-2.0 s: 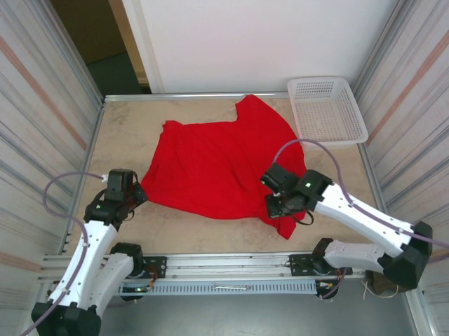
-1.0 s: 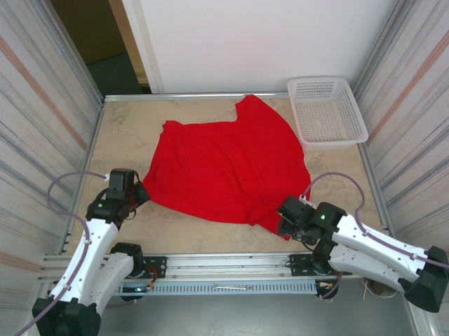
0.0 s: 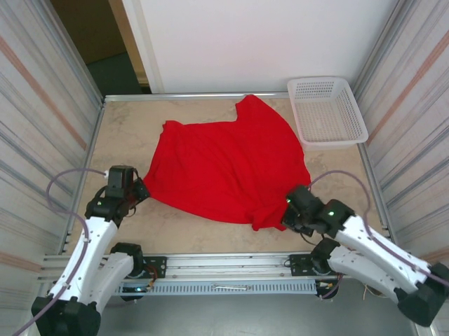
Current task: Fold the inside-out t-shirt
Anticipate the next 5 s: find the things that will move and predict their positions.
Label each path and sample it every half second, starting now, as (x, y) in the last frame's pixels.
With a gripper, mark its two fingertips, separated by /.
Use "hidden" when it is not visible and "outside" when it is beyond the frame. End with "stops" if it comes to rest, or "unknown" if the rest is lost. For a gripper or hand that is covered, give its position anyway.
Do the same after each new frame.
red t-shirt: (232, 167) (231, 163) (231, 158) (228, 159) (227, 159) (227, 159) (227, 159) (227, 166) (227, 171) stops
robot's left gripper: (140, 189)/(141, 189) (132, 184)/(132, 184) (134, 179)/(134, 179) (138, 164)/(139, 164) (140, 152)/(149, 148) (137, 171)/(150, 162) (148, 180)/(161, 171) (146, 205)/(157, 192) (139, 180)/(155, 168) (139, 171)/(157, 160) (140, 170)/(157, 159)
robot's right gripper: (286, 222)/(286, 222) (303, 206)/(303, 206) (306, 188)/(306, 188) (300, 169)/(300, 169) (290, 148)/(301, 156) (296, 190)/(308, 198) (298, 200)/(298, 200) (306, 204)/(309, 208) (278, 182)/(288, 187) (266, 187)/(274, 191) (262, 170)/(262, 170)

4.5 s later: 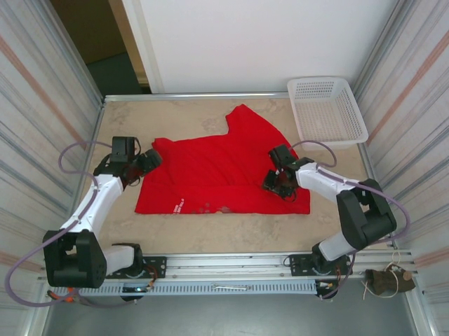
red t-shirt: (227, 171) (227, 171) (228, 171) (228, 171) (230, 178) (230, 181) (232, 180) (233, 179) stops
robot's left gripper: (139, 171)/(156, 160) (140, 170)/(157, 159) (142, 170)/(159, 159) (150, 184)/(168, 173) (149, 206)/(167, 191) (151, 147)/(160, 140) (165, 147)/(165, 147) (162, 141)/(162, 141) (162, 145)/(162, 145) (165, 148)/(165, 148) (166, 147)/(166, 147)
robot's right gripper: (266, 188)/(274, 191) (263, 173)/(263, 174) (249, 155)/(258, 158) (284, 174)/(292, 178) (294, 197)/(302, 202) (287, 183)/(295, 188) (286, 190)/(294, 195) (291, 191)/(299, 196) (274, 136)/(286, 142) (254, 111)/(267, 115) (254, 112)/(266, 116)

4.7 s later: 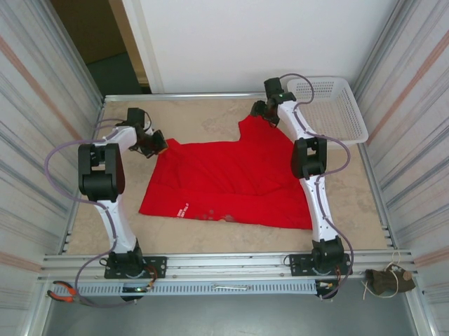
red t-shirt: (234, 178) (233, 176) (232, 173) (231, 170) (231, 173) (231, 173) (231, 172) (231, 170) (227, 182) (226, 184) (225, 187)
robot's left gripper: (166, 148)/(166, 148) (166, 147)/(166, 146) (161, 140)/(161, 140) (159, 131)/(159, 131) (156, 134)/(164, 127) (162, 125)/(174, 121) (170, 131)/(170, 131) (169, 119)/(169, 119) (159, 128)/(159, 128) (158, 139)/(158, 139) (144, 150)/(153, 142)
robot's right gripper: (255, 114)/(269, 119) (253, 114)/(262, 117) (260, 117)/(260, 117) (273, 97)/(273, 97) (271, 113)/(271, 113) (270, 111)/(270, 111) (271, 110)/(271, 110) (281, 110)/(281, 110) (269, 149)/(269, 149) (272, 172)/(272, 172) (277, 191)/(288, 195)

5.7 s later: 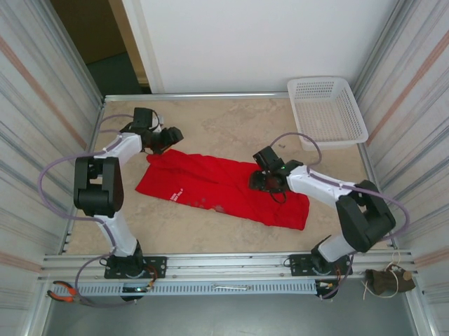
red t-shirt: (225, 187) (225, 187) (225, 187) (225, 187) (225, 187) (227, 191) (229, 196) (229, 196) (230, 196) stops
robot's left gripper: (171, 146)/(182, 139) (171, 143)/(181, 135) (172, 139)/(182, 131) (172, 138)/(182, 130) (174, 141)/(184, 134) (172, 168)/(182, 160) (167, 169)/(178, 160) (156, 159)/(169, 152) (163, 168)/(164, 168) (162, 153)/(166, 151) (210, 157)/(219, 154)
robot's right gripper: (254, 184)/(266, 185) (254, 184)/(254, 184) (226, 202)/(237, 200) (246, 184)/(250, 184) (251, 191)/(259, 192) (272, 197)/(279, 200) (282, 189)/(289, 193) (267, 182)/(274, 185) (276, 190)/(283, 193) (284, 187)/(291, 192) (308, 179)/(322, 193)

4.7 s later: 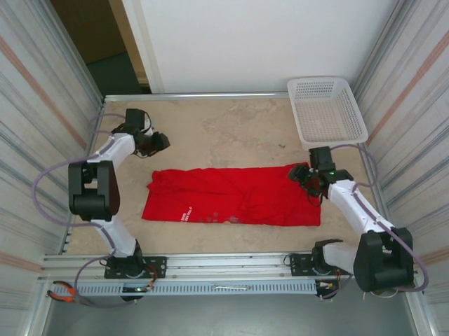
red t-shirt: (233, 195) (233, 195) (233, 195) (233, 195) (232, 195) (231, 195) (228, 194) (226, 192) (220, 192) (215, 191) (209, 190)
robot's left gripper: (162, 149)/(169, 145) (232, 168)/(241, 166) (249, 187)/(258, 185) (250, 185)/(259, 183) (249, 187)/(259, 186) (231, 171)/(240, 168) (215, 171)/(225, 167) (180, 157)/(189, 151) (163, 156)/(171, 148) (171, 176)/(178, 168) (183, 171)/(191, 164)
robot's right gripper: (293, 176)/(305, 186) (305, 180)/(319, 194) (288, 178)/(302, 190) (299, 177)/(313, 191) (288, 188)/(292, 191) (296, 178)/(296, 179) (288, 170)/(288, 170) (247, 169)/(248, 169) (211, 168)/(211, 168) (205, 167)/(205, 167) (262, 157)/(262, 157)

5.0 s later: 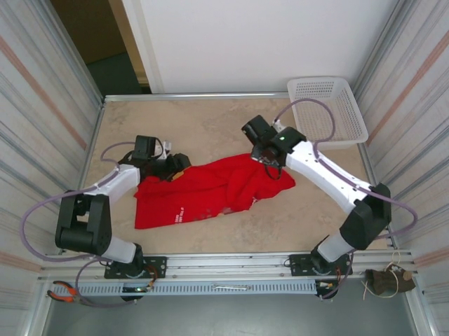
red t-shirt: (209, 190) (231, 185) (225, 187) (213, 189) (206, 189) (205, 188) (208, 190) (212, 193) (217, 195) (227, 194) (237, 192)
robot's left gripper: (183, 172)/(191, 165) (183, 176)/(192, 169) (185, 179)/(194, 173) (186, 178)/(194, 172) (186, 176)/(194, 170) (167, 142)/(175, 134) (195, 186)/(208, 182) (177, 201)/(185, 197) (191, 189)/(202, 183) (200, 185)/(211, 179) (221, 145)/(231, 143)
robot's right gripper: (266, 155)/(267, 155) (292, 149)/(292, 149) (250, 158)/(251, 158) (208, 168)/(209, 169) (184, 175)/(199, 177) (204, 163)/(223, 167) (233, 186)/(249, 190) (248, 207)/(260, 210) (238, 165)/(243, 167) (249, 194)/(249, 194) (259, 193)/(263, 195)

